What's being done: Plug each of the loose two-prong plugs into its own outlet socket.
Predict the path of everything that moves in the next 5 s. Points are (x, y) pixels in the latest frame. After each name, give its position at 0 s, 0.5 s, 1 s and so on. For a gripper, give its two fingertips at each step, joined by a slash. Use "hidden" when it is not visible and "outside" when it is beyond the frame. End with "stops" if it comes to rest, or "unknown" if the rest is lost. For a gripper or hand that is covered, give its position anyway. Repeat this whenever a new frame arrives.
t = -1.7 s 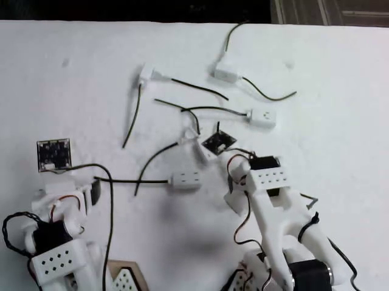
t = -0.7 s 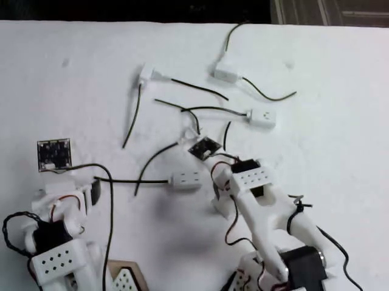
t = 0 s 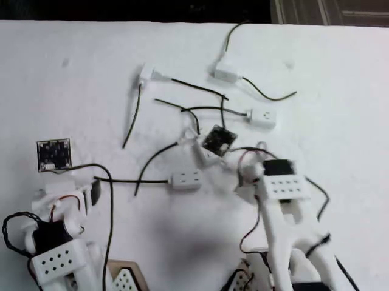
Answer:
white two-prong plug with black cord: (235, 154) (241, 159) (247, 163) (249, 168) (243, 170) (237, 173) (232, 176) (228, 178) (229, 178) (230, 179) (237, 172)
white two-prong plug with black cord: (232, 164) (232, 164) (232, 164) (232, 164) (232, 164) (228, 169) (221, 173) (215, 176) stops
right gripper: (233, 164)/(240, 155) (238, 166)/(246, 158) (243, 168)/(251, 161) (244, 170)/(253, 164) (238, 172)/(248, 166) (232, 175)/(242, 169) (227, 178)/(236, 172) (223, 180)/(233, 174) (225, 180)/(234, 174) (225, 181)/(234, 175) (232, 175)/(242, 169)

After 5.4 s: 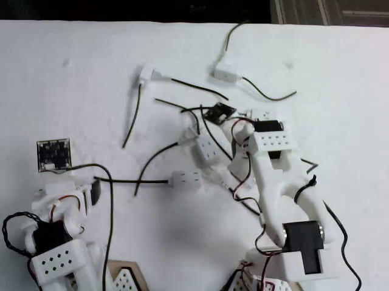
white two-prong plug with black cord: (241, 170) (241, 170) (245, 169) (246, 169) (239, 171) (236, 173) (235, 175) (233, 175) (231, 176) (220, 180) (197, 192)
left gripper: (94, 185)/(85, 185) (94, 185)/(85, 185) (94, 185)/(85, 185) (94, 185)/(85, 185) (94, 185)/(85, 185) (94, 185)/(85, 185) (94, 184)/(85, 184) (93, 182)/(84, 182) (92, 179)/(84, 179) (93, 168)/(85, 168) (95, 145)/(89, 146)
right gripper: (236, 173)/(245, 166) (236, 173)/(246, 166) (240, 171)/(249, 164) (241, 171)/(250, 164) (235, 173)/(244, 167) (231, 175)/(241, 169) (230, 177)/(240, 171) (228, 177)/(238, 171) (226, 177)/(236, 170) (213, 180)/(223, 174) (185, 189)/(195, 183)

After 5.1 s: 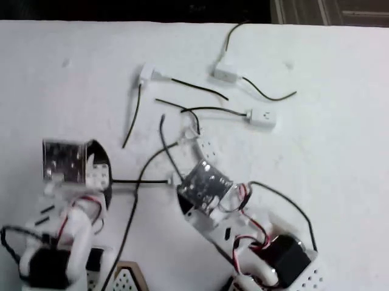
white two-prong plug with black cord: (192, 194) (181, 198) (174, 195) (181, 188) (205, 173) (229, 158) (243, 151) (246, 150) stops
white outlet socket with straight cord: (184, 179) (184, 179) (184, 179) (184, 179) (184, 179) (184, 179) (184, 179) (184, 179) (184, 179) (182, 178) (176, 174)
left gripper: (95, 141)/(90, 141) (140, 160)/(136, 158) (167, 179)/(164, 175) (168, 185)/(164, 181) (160, 184)/(155, 180) (152, 184)/(146, 179) (156, 186)/(150, 180) (169, 186)/(164, 178) (180, 182)/(176, 172) (182, 182)/(177, 169) (181, 179)/(173, 167)
right gripper: (179, 190)/(189, 184) (168, 194)/(178, 188) (166, 195)/(176, 188) (174, 189)/(184, 182) (198, 171)/(208, 166) (221, 153)/(233, 150) (235, 145)/(247, 143) (239, 144)/(251, 142) stops

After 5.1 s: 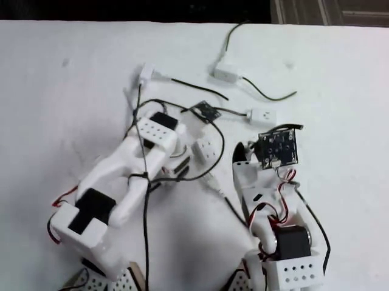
white two-prong plug with black cord: (246, 150) (246, 150) (231, 150) (205, 151) (192, 156) (179, 161) (177, 164) (178, 166) (178, 166) (180, 164) (182, 161)
left gripper: (181, 178)/(172, 166) (175, 176)/(161, 161) (145, 167)/(132, 159) (121, 172)/(104, 167) (119, 177)/(102, 173) (117, 182)/(100, 178) stops
right gripper: (239, 144)/(251, 142) (239, 144)/(251, 143) (223, 148)/(235, 145) (196, 154)/(208, 148) (184, 158)/(195, 151) (172, 161)/(182, 155) (170, 164)/(181, 157) (171, 166)/(181, 160) (172, 167)/(182, 160) (174, 168)/(184, 161) (177, 167)/(187, 159)

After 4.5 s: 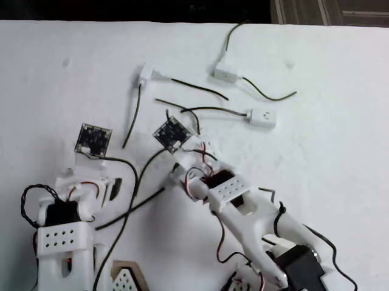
white two-prong plug with black cord: (180, 164) (182, 161) (183, 161) (184, 160) (195, 137) (222, 81) (226, 78) (222, 80) (217, 79) stops
white outlet socket with straight cord: (177, 178) (180, 178) (181, 176) (181, 174) (190, 151) (212, 94) (214, 98) (211, 99) (208, 96) stops
white outlet socket with curved cord: (206, 149) (206, 149) (206, 149) (206, 149) (206, 149) (206, 149) (206, 149) (206, 149) (206, 149) (202, 147) (228, 92)
left gripper: (116, 183)/(100, 179) (116, 183)/(100, 179) (112, 181)/(96, 178) (108, 179)/(93, 177) (105, 177)/(90, 176) stops
right gripper: (174, 168)/(184, 161) (177, 167)/(187, 159) (179, 166)/(188, 158) (180, 165)/(189, 157) (191, 142)/(200, 136) (216, 86)/(227, 82) (217, 87)/(235, 83) (207, 114)/(227, 106) (195, 144)/(216, 132) (193, 152)/(212, 142) (219, 100)/(239, 92)

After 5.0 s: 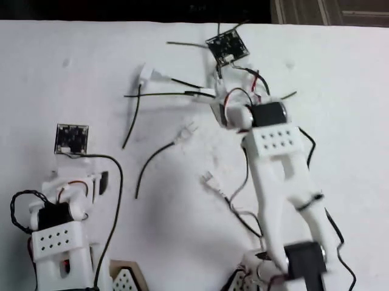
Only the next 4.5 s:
white outlet socket with curved cord: (228, 92) (196, 150) (174, 183) (170, 180) (171, 179) (172, 178) (172, 175) (171, 169) (170, 165) (170, 165)
right gripper: (219, 100)/(239, 92) (197, 160)/(205, 143) (179, 194)/(180, 173) (176, 190)/(180, 161) (181, 189)/(194, 155) (186, 189)/(204, 173) (189, 189)/(208, 179) (189, 175)/(210, 169) (195, 173)/(214, 168) (201, 182)/(219, 179)

